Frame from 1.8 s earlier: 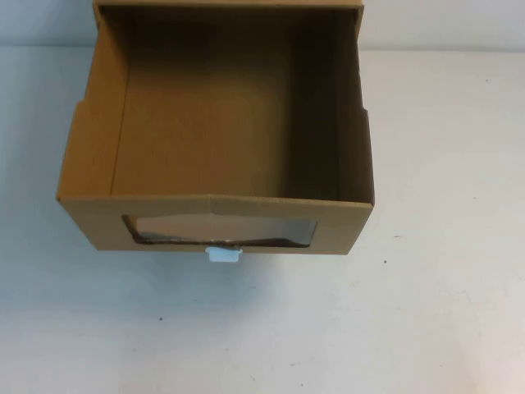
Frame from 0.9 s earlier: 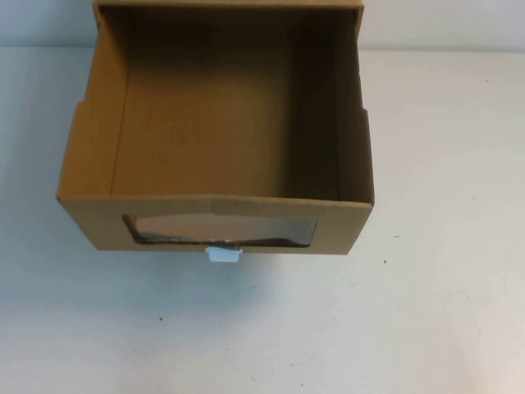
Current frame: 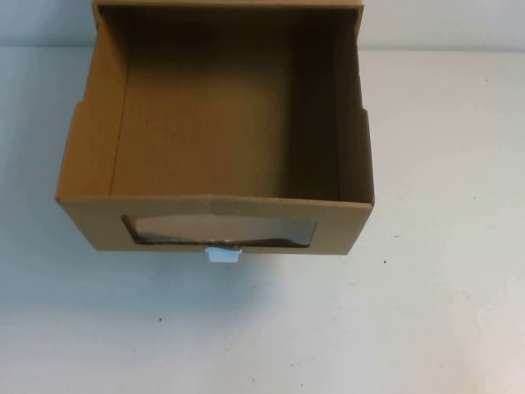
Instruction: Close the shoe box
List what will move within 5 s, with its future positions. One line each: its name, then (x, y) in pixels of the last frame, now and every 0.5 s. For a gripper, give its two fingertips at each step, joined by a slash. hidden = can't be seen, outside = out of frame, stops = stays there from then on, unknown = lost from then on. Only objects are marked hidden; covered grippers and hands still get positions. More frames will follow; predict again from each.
brown cardboard shoe box drawer: (216, 131) (216, 131) (216, 131) (216, 131) (216, 131) (216, 131) (216, 131) (216, 131) (218, 131) (220, 113) (223, 100)
right gripper: outside outside outside outside outside outside outside (342, 247)/(348, 267) (249, 236)/(258, 255) (202, 181)/(211, 199) (209, 138)/(217, 156)

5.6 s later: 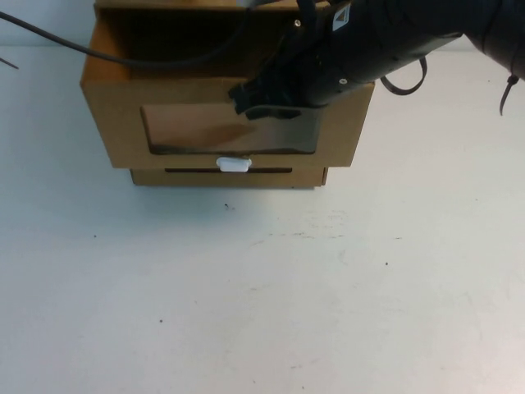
brown cardboard shoe box drawer: (226, 88) (228, 81) (230, 77) (230, 76) (226, 56) stops
right gripper: (231, 92)/(238, 111) (236, 66)/(243, 85) (238, 45)/(244, 65) (247, 22)/(251, 43) (237, 8)/(240, 27) (237, 4)/(241, 22) (248, 2)/(252, 19) outside outside outside outside

